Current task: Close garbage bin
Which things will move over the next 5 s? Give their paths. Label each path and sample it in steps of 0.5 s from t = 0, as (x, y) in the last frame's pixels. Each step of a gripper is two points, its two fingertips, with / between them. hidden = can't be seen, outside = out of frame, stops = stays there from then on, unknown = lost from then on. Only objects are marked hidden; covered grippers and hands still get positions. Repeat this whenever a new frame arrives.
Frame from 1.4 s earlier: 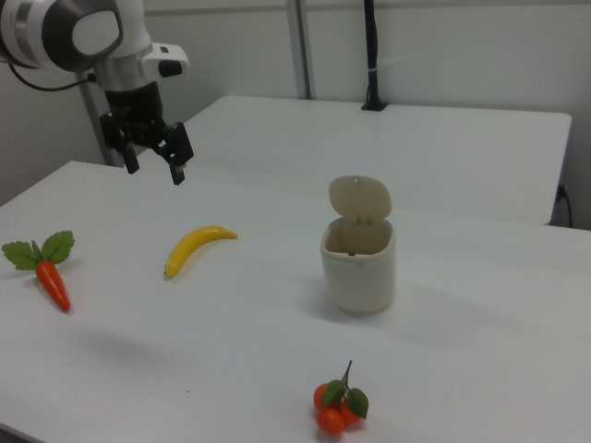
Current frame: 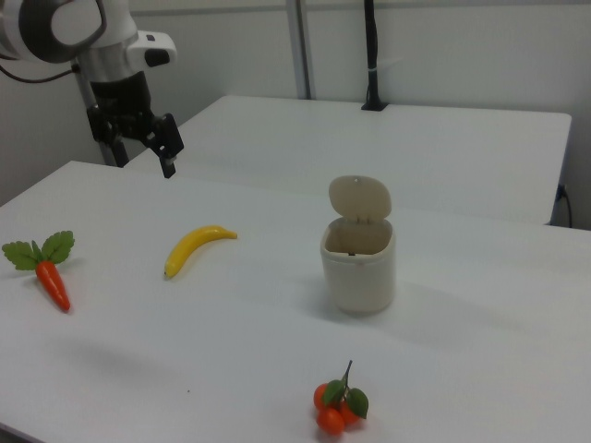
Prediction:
gripper: (170, 175)/(127, 165) (172, 183)/(140, 178) (162, 184)/(151, 182) (157, 183)/(157, 183) (182, 175)/(182, 175) (256, 142)/(256, 142) (304, 126)/(303, 126) (344, 135)/(344, 135) (369, 154)/(368, 154) (374, 170)/(374, 170) (372, 182)/(372, 182)

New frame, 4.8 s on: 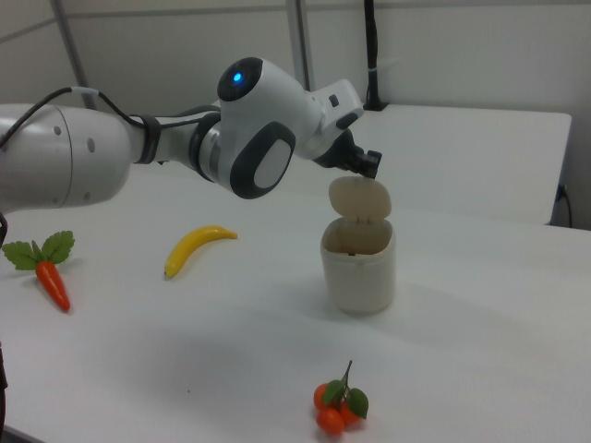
cream garbage bin lid: (360, 198) (359, 210) (358, 221) (357, 233) stops
gripper: (373, 175)/(373, 175) (368, 197)/(368, 197) (359, 217)/(359, 217) (354, 235)/(354, 235) (353, 243)/(353, 243) (353, 242)/(353, 242) (336, 222)/(335, 222) (308, 204)/(283, 197) (265, 188)/(231, 170) (198, 178)/(164, 161) (184, 172)/(145, 160)

